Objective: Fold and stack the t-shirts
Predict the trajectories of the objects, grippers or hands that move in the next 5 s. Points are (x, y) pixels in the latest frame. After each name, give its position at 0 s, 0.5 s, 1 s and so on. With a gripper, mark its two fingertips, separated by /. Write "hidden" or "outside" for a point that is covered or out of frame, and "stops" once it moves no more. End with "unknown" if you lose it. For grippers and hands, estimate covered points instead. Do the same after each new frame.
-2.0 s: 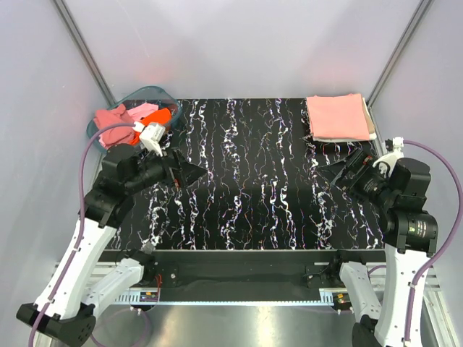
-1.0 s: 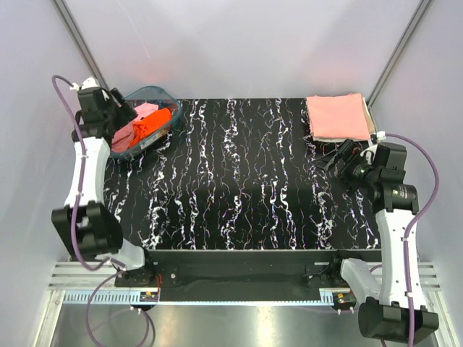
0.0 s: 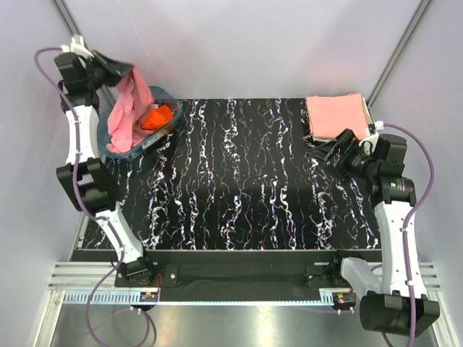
coral red t-shirt: (128, 113) (209, 162) (226, 189) (226, 189) (227, 188) (236, 178) (255, 163) (260, 155) (271, 124) (269, 130) (257, 152)
robot's left gripper: (132, 64)/(132, 64) (193, 131)/(195, 130) (186, 173)/(195, 169) (186, 166)/(195, 163) (179, 149)/(190, 145) (172, 140)/(184, 136) (181, 152)/(192, 149) (189, 166)/(195, 164) (191, 90)/(191, 90) (182, 138)/(182, 138) (169, 123)/(169, 123)
robot's right gripper: (309, 152)/(322, 166) (307, 159)/(319, 173) (293, 172)/(305, 184) (279, 195)/(287, 200) (283, 198)/(284, 199) (303, 147)/(303, 147) (319, 160)/(319, 160) (316, 161)/(316, 161) (349, 91)/(349, 91) (358, 113)/(358, 113) (356, 111)/(356, 111)

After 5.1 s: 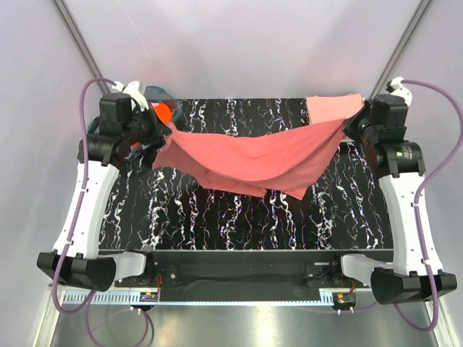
coral red t-shirt: (253, 158) (247, 177) (249, 181) (252, 182) stops
robot's left gripper: (170, 130)/(170, 130) (153, 146)/(153, 146) (184, 149)/(185, 149) (173, 151)/(183, 148) (159, 180)/(168, 174) (149, 185)/(157, 177) (150, 186)/(158, 177) (160, 201)/(168, 192) (160, 197)/(164, 192) (164, 179)/(164, 179) (167, 157)/(167, 157)
robot's right gripper: (347, 122)/(347, 122) (358, 153)/(358, 153) (325, 133)/(325, 133) (313, 137)/(325, 146) (315, 212)/(322, 224) (312, 223)/(316, 235) (316, 226)/(316, 226) (312, 217)/(313, 219) (312, 211)/(314, 214) (309, 215)/(312, 223) (307, 228)/(311, 238)

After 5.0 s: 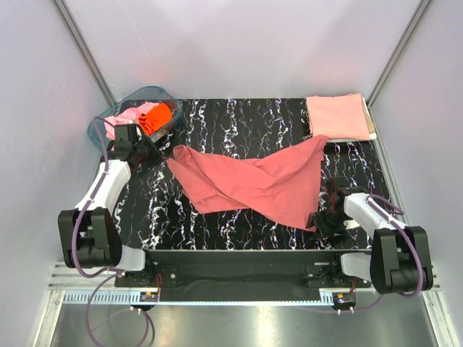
coral red t-shirt: (254, 181) (254, 180) (249, 178) (245, 170) (251, 176) (251, 163) (248, 109) (255, 137) (255, 166) (252, 170) (250, 172)
robot's left gripper: (167, 157)/(167, 157) (170, 155)/(170, 155) (169, 148)/(169, 148) (161, 107)/(161, 107) (112, 115)/(112, 115) (169, 52)/(169, 52) (130, 13)/(130, 13) (163, 152)/(163, 152) (163, 190)/(163, 190) (151, 184)/(151, 184) (158, 185)/(158, 185)
robot's right gripper: (307, 229)/(311, 239) (310, 223)/(312, 227) (318, 202)/(318, 202) (356, 137)/(356, 137) (422, 161)/(422, 161) (328, 74)/(328, 74) (385, 47)/(385, 47) (348, 168)/(348, 168) (326, 222)/(326, 222) (323, 223)/(323, 223) (318, 223)/(318, 223)

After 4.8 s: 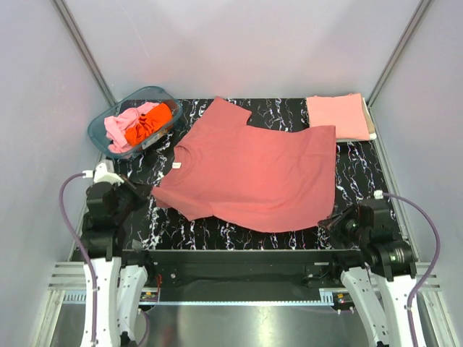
robot's left gripper: (151, 185)/(151, 185) (168, 179)/(168, 179) (176, 160)/(176, 160) (181, 147)/(181, 147) (189, 143)/(189, 143) (188, 139)/(188, 139) stops
robot's right gripper: (319, 223)/(319, 223) (319, 216)/(319, 216) (326, 211)/(326, 211) (331, 206)/(331, 206) (334, 206)/(334, 206) (334, 204)/(334, 204) (333, 203)/(333, 203) (332, 196)/(332, 196) (330, 198)/(330, 198) (330, 192)/(331, 193) (330, 180)/(334, 184)

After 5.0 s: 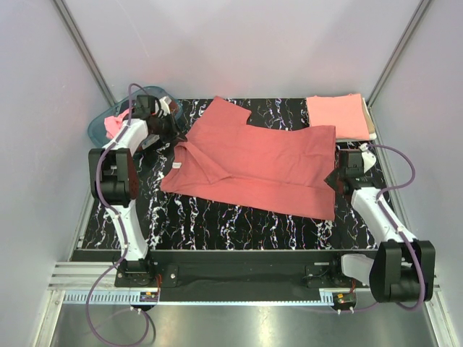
robot's left gripper: (187, 139)/(187, 139) (201, 134)/(204, 133) (195, 151)/(198, 150) (180, 190)/(182, 189) (167, 200)/(170, 199) (181, 183)/(183, 182) (166, 207)/(168, 205) (183, 181)/(190, 177) (203, 173)/(210, 170) (209, 177)/(215, 173) (212, 176)/(215, 174)
robot's right gripper: (329, 180)/(333, 183) (319, 177)/(324, 181) (314, 186)/(315, 187) (328, 200)/(328, 200) (330, 201)/(330, 201) (326, 188)/(327, 190) (325, 191)/(326, 192) (324, 187)/(326, 189) (325, 184)/(327, 187) stops

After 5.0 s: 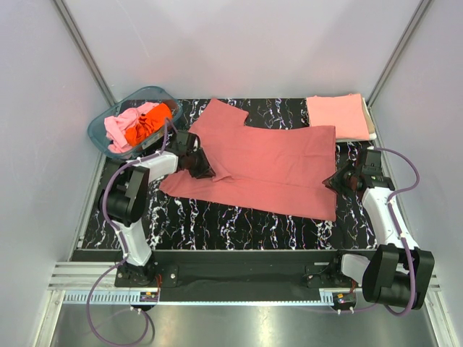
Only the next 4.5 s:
coral red t-shirt: (250, 164) (250, 164) (250, 164) (250, 164) (250, 164) (250, 163) (250, 163) (248, 166) (245, 172) (240, 179)
robot's left gripper: (213, 175)/(215, 174) (219, 166)/(219, 166) (227, 147)/(231, 146) (212, 156)/(215, 156) (200, 160)/(202, 159) (209, 151)/(210, 150) (214, 145)/(216, 144) (201, 167)/(204, 166) (191, 189)/(193, 188) (180, 203)/(184, 202)
robot's right gripper: (324, 182)/(326, 184) (324, 182)/(326, 184) (322, 181)/(325, 183) (318, 178)/(319, 180) (258, 156)/(265, 158) (249, 154)/(257, 155) (254, 160)/(261, 162) (263, 160)/(269, 162) (282, 174)/(288, 177) (302, 189)/(302, 189)

